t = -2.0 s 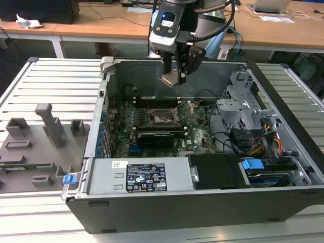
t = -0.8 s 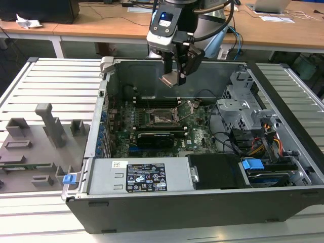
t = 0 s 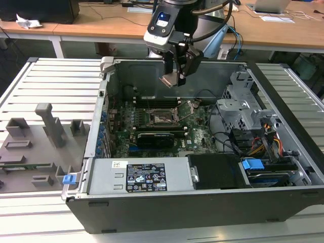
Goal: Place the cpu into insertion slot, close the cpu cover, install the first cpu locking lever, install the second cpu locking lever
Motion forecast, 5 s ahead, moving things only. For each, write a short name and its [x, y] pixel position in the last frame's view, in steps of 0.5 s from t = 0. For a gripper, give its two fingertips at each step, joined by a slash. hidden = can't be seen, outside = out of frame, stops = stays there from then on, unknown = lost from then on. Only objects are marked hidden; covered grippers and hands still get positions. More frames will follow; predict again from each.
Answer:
square silver CPU: [171, 79] [171, 80] [171, 81] [171, 82] [171, 83] [171, 83] [171, 84] [171, 85] [171, 87] stops
gripper: [180, 86]/[169, 76] [180, 87]/[170, 77] [179, 89]/[171, 78] [179, 89]/[171, 79] [179, 90]/[171, 80] [179, 91]/[171, 81] [179, 92]/[171, 81] [178, 93]/[172, 82] [178, 94]/[172, 83] [178, 96]/[172, 85] [177, 97]/[172, 86]

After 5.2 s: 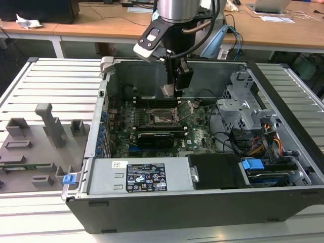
square silver CPU: [171, 90] [171, 93] [170, 95] [170, 96] [170, 97] [170, 98] [170, 99] [170, 99] [170, 101] [170, 103] [169, 104]
gripper: [177, 98]/[172, 87] [177, 101]/[171, 90] [176, 102]/[171, 91] [176, 103]/[171, 93] [176, 104]/[171, 93] [176, 105]/[171, 94] [176, 106]/[171, 95] [176, 107]/[171, 96] [176, 108]/[171, 97] [175, 110]/[171, 99] [174, 113]/[171, 101]

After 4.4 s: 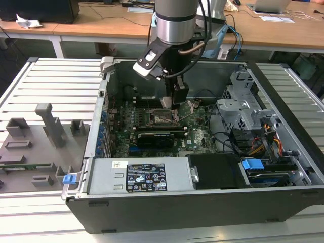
square silver CPU: [170, 102] [169, 104] [169, 105] [169, 107] [169, 108] [169, 109] [169, 109] stops
gripper: [175, 110]/[171, 99] [174, 112]/[171, 101] [174, 114]/[171, 103] [174, 115]/[171, 104] [174, 116]/[170, 105] [174, 117]/[170, 106] [174, 118]/[170, 106] stops

